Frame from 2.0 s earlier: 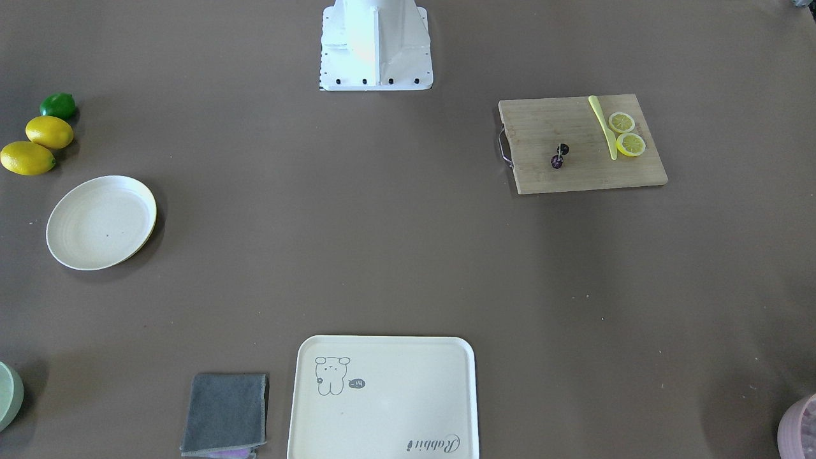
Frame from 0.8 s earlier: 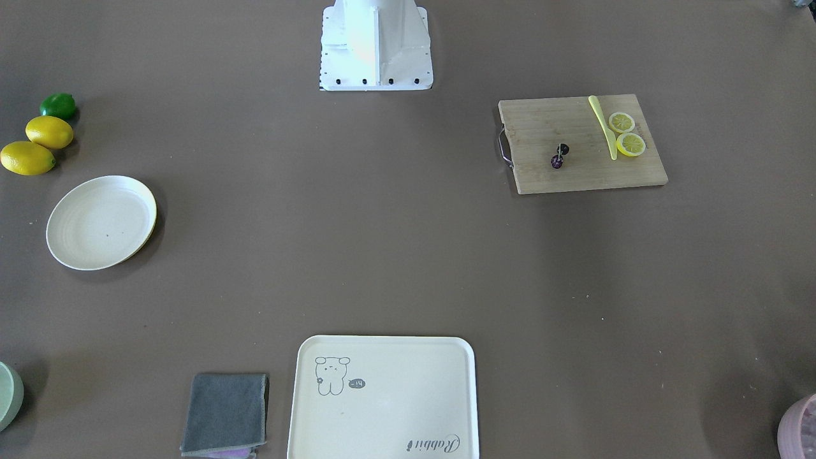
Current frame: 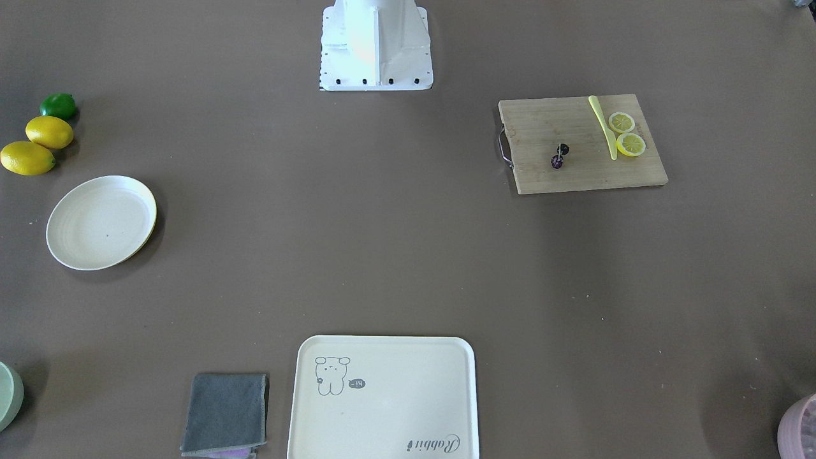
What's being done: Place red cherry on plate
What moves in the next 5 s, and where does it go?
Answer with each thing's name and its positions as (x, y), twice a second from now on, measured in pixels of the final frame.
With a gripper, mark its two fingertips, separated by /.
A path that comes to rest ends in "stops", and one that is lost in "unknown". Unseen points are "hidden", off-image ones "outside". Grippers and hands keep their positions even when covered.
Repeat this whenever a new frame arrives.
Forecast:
round white plate: (102, 223) (102, 223) (102, 223) (102, 223) (102, 223) (102, 223) (105, 222) (108, 221) (129, 222) (152, 225) (209, 223)
robot's right gripper: outside outside outside outside (53, 229)/(4, 244) (67, 230)/(20, 247) (76, 231)/(33, 246) (65, 240)/(57, 243) (65, 240)/(63, 241) (88, 235)/(86, 235) (160, 247)/(158, 248)

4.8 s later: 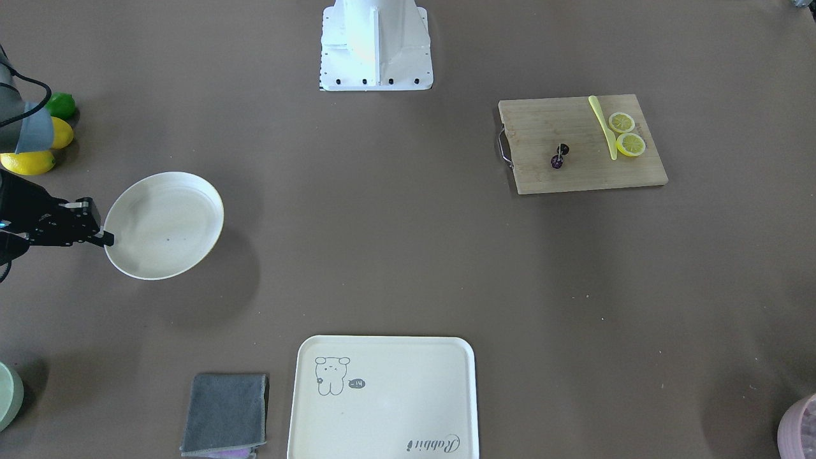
round white plate: (165, 226) (261, 220) (358, 215) (386, 215) stops
robot's left gripper: outside outside outside outside outside outside (785, 179)/(735, 173) (662, 157)/(617, 152) (598, 145)/(558, 137) (581, 146)/(548, 139) (583, 151)/(551, 145)
robot's right gripper: (114, 242)/(112, 243) (234, 243)/(232, 244) (321, 225)/(319, 226) (341, 221)/(339, 222) (346, 223)/(342, 225) (345, 223)/(308, 234) (288, 227)/(244, 237) (225, 235)/(179, 245) (208, 238)/(162, 248) stops

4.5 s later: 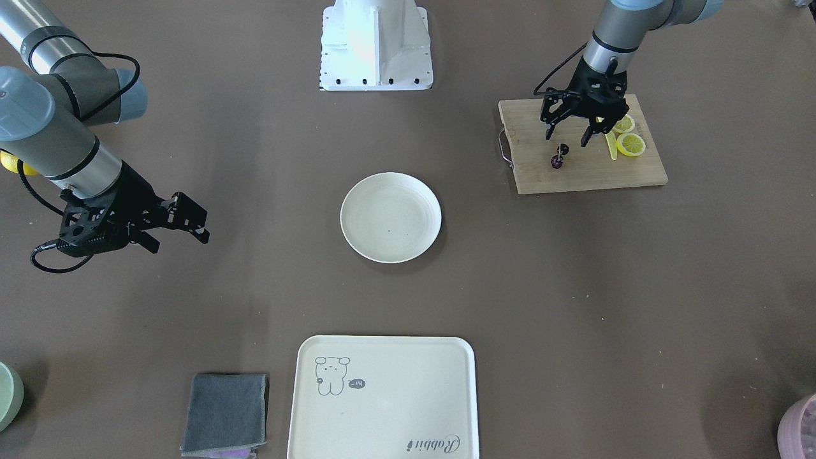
dark red cherry pair: (560, 156) (560, 156) (560, 156) (560, 156) (561, 156) (566, 157) (556, 161) (505, 173) (454, 186) (401, 199) (386, 203)
robot's left gripper: (581, 146)/(548, 139) (583, 151)/(551, 145) (579, 152)/(553, 147) (575, 155)/(552, 151) (567, 155)/(560, 154) (568, 153)/(567, 153) (572, 159)/(571, 159) (507, 171)/(506, 171) (426, 196)/(425, 196) (393, 200)/(391, 200) (392, 201)/(379, 201)

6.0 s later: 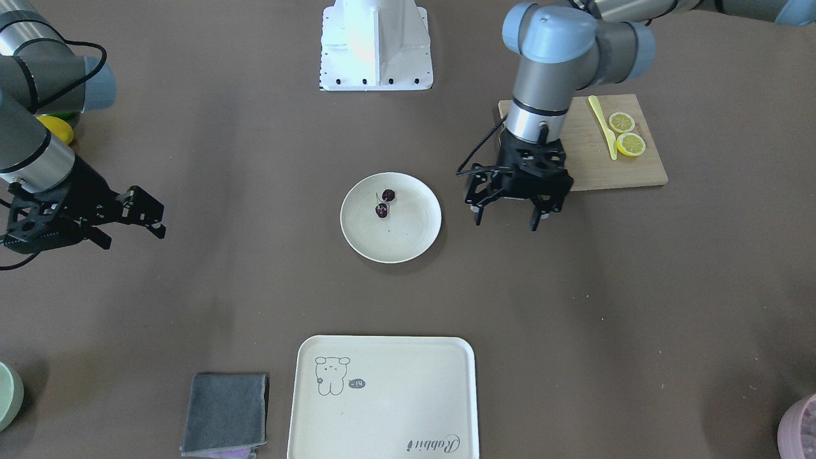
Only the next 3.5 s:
robot's left gripper: (527, 228)/(476, 223) (667, 249)/(617, 250) (795, 242)/(746, 249) outside outside stops
robot's right gripper: (165, 234)/(115, 245) (51, 244)/outside outside outside outside stops

